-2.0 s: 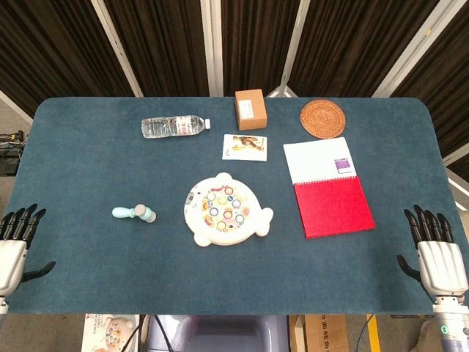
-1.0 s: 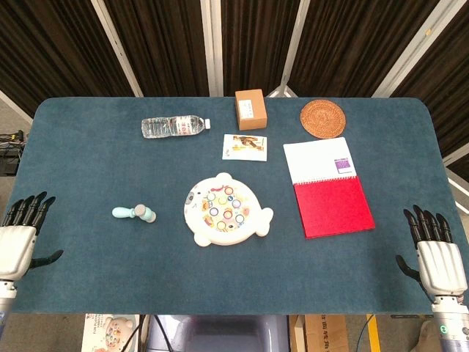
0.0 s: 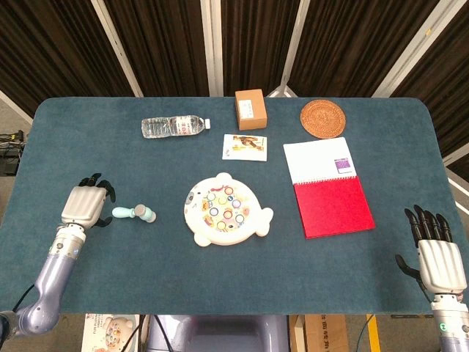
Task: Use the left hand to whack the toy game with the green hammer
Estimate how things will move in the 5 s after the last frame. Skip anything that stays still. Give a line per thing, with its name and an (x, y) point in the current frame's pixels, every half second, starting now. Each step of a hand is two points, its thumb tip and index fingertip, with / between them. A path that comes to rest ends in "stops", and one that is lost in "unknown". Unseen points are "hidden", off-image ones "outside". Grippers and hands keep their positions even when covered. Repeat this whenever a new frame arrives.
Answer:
mint green toy hammer: (135, 213) (135, 213) (135, 213) (135, 213) (135, 213) (135, 212) (137, 208) (152, 202) (174, 190) (191, 186) (197, 189)
left robot hand: (111, 219)/(114, 202) (126, 215)/(128, 203) (136, 217)/(137, 205) (138, 217)/(139, 206) (139, 218)/(141, 206) (139, 218)/(140, 205) (141, 213)/(140, 202) (155, 210)/(155, 198) (176, 198)/(177, 186) (192, 195)/(195, 181) (197, 197)/(201, 184)

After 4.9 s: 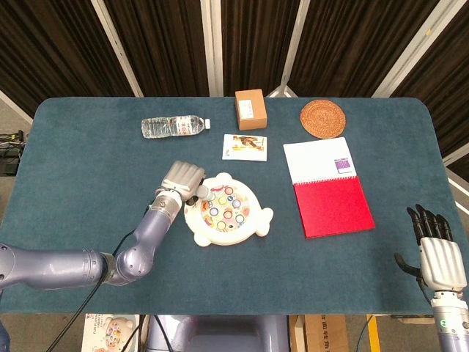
mint green toy hammer: (196, 189) (198, 187) (201, 188) (203, 188) (209, 188) (213, 191) (215, 193) (210, 189) (177, 190) (136, 211) (134, 216)
left robot hand: (197, 197)/(200, 184) (199, 194)/(202, 182) (201, 196)/(205, 183) (204, 196)/(207, 183) (209, 196)/(213, 183) (213, 199)/(218, 186) (214, 201)/(219, 188) (210, 198)/(216, 185) (178, 198)/(182, 184) (138, 219)/(141, 205) (136, 223)/(139, 210)

